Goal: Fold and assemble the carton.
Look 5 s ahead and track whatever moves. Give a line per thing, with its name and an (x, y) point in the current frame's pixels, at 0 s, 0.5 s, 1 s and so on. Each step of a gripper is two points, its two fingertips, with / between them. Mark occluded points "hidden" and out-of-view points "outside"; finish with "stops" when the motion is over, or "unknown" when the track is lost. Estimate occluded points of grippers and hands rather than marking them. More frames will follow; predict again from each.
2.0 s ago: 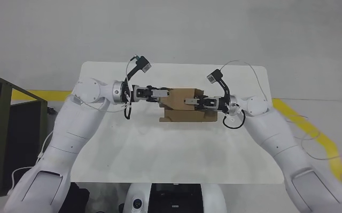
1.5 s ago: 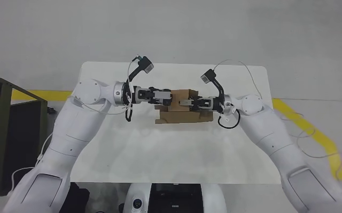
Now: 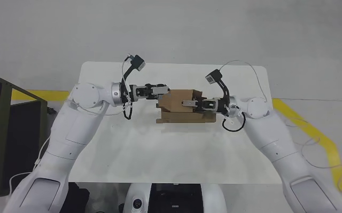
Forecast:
brown cardboard carton: (183, 106) (179, 112) (178, 111) (182, 105) (187, 98) (188, 94) (189, 90) (188, 88) stops
robot's left gripper: (166, 92)/(168, 90) (165, 87)/(167, 83) (167, 89)/(169, 86) (164, 86)/(165, 84) (167, 90)/(169, 92) (169, 95)/(171, 98) (171, 100)/(174, 104) (176, 104)/(179, 109) stops
robot's right gripper: (182, 103)/(182, 103) (175, 109)/(175, 109) (174, 109)/(174, 109) (183, 97)/(183, 97) (183, 95)/(183, 95) (188, 87)/(188, 87) (189, 84)/(189, 84) (188, 84)/(188, 84) (184, 87)/(184, 87) (183, 88)/(183, 88) (181, 89)/(181, 89)

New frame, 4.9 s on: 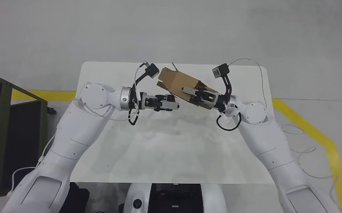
brown cardboard carton: (186, 87) (186, 88) (192, 93) (201, 94) (203, 94) (204, 94) (206, 93) (206, 93) (206, 93) (203, 95) (199, 94)
robot's left gripper: (175, 103)/(178, 106) (175, 103)/(179, 107) (162, 91)/(163, 92) (150, 73)/(153, 86) (151, 71)/(155, 90) (152, 73)/(158, 98) (158, 68)/(165, 101) (157, 74)/(158, 110) (157, 75)/(158, 111) (160, 89)/(159, 122) (173, 101)/(166, 135)
robot's right gripper: (182, 88)/(182, 88) (181, 91)/(180, 91) (189, 89)/(189, 89) (200, 90)/(200, 90) (205, 89)/(205, 89) (205, 89)/(205, 89) (205, 89)/(205, 89) (205, 89)/(205, 89) (205, 89)/(205, 89) (201, 91)/(201, 91) (197, 90)/(197, 90)

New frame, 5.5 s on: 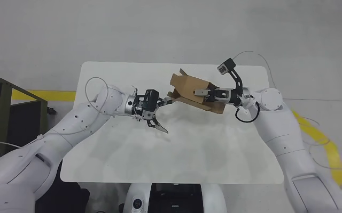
brown cardboard carton: (196, 93) (196, 96) (193, 99) (191, 100) (189, 101) (188, 102) (188, 102) (188, 103) stops
robot's left gripper: (176, 99)/(167, 134) (171, 97)/(164, 131) (176, 98)/(168, 133) (176, 97)/(167, 132) (176, 95)/(167, 130) (175, 94)/(168, 130) (175, 93)/(168, 129) (175, 96)/(170, 125) (174, 100)/(171, 119) (172, 98)/(169, 118) (172, 98)/(169, 115)
robot's right gripper: (194, 92)/(193, 92) (193, 94)/(193, 94) (189, 97)/(189, 97) (186, 100)/(186, 100) (185, 103)/(185, 103) (185, 103)/(184, 103) (184, 103)/(184, 103) (184, 104)/(184, 104) (184, 104)/(184, 104) (183, 106)/(183, 106) (183, 107)/(183, 107)

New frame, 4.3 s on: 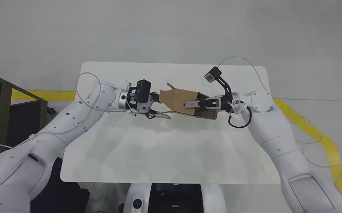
brown cardboard carton: (188, 103) (187, 105) (186, 105) (186, 105) (186, 106) (186, 106) (187, 105) (186, 109) (184, 112) (185, 111) (186, 109)
robot's left gripper: (173, 98)/(170, 120) (172, 98)/(169, 116) (171, 96)/(169, 113) (174, 96)/(172, 112) (175, 95)/(173, 112) (175, 92)/(172, 117) (165, 81)/(163, 117) (162, 75)/(162, 110) (152, 60)/(158, 89) (159, 66)/(165, 93) (164, 74)/(168, 103)
robot's right gripper: (184, 105)/(184, 105) (183, 107)/(183, 107) (183, 108)/(183, 108) (183, 108)/(183, 108) (182, 108)/(182, 108) (182, 107)/(182, 107) (185, 106)/(185, 106) (183, 111)/(183, 111) (180, 117)/(180, 117) (181, 115)/(181, 115) (183, 111)/(183, 111)

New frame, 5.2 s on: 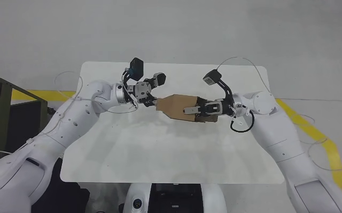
brown cardboard carton: (186, 109) (185, 110) (185, 111) (185, 113) (186, 112) (186, 112) (191, 109) (194, 108) (194, 107) (193, 106) (186, 108)
robot's left gripper: (165, 76)/(168, 106) (167, 76)/(169, 106) (168, 75)/(170, 106) (169, 76)/(171, 106) (171, 78)/(172, 108) (172, 78)/(174, 109) (160, 71)/(164, 100) (151, 70)/(156, 97) (151, 75)/(155, 101) (150, 75)/(154, 101) (153, 86)/(156, 111)

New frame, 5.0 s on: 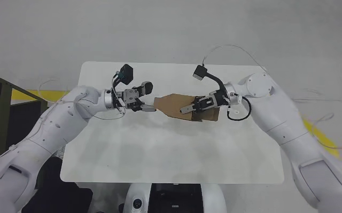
brown cardboard carton: (186, 108) (180, 105) (178, 108) (177, 109) (177, 109) (177, 113) (177, 117) (177, 117) (181, 113) (185, 109) (184, 108)
robot's left gripper: (153, 86)/(156, 111) (156, 91)/(158, 115) (160, 89)/(162, 112) (164, 90)/(165, 114) (156, 85)/(159, 108) (145, 77)/(148, 98) (158, 85)/(160, 108) (161, 86)/(162, 110) (150, 77)/(153, 100) (151, 78)/(154, 105) (152, 75)/(161, 100)
robot's right gripper: (180, 111)/(180, 111) (174, 109)/(174, 109) (172, 112)/(172, 112) (171, 113)/(171, 113) (173, 111)/(173, 111) (175, 116)/(175, 116) (172, 122)/(172, 122) (171, 123)/(171, 123) (176, 117)/(176, 117) (179, 112)/(179, 112) (177, 110)/(177, 110)

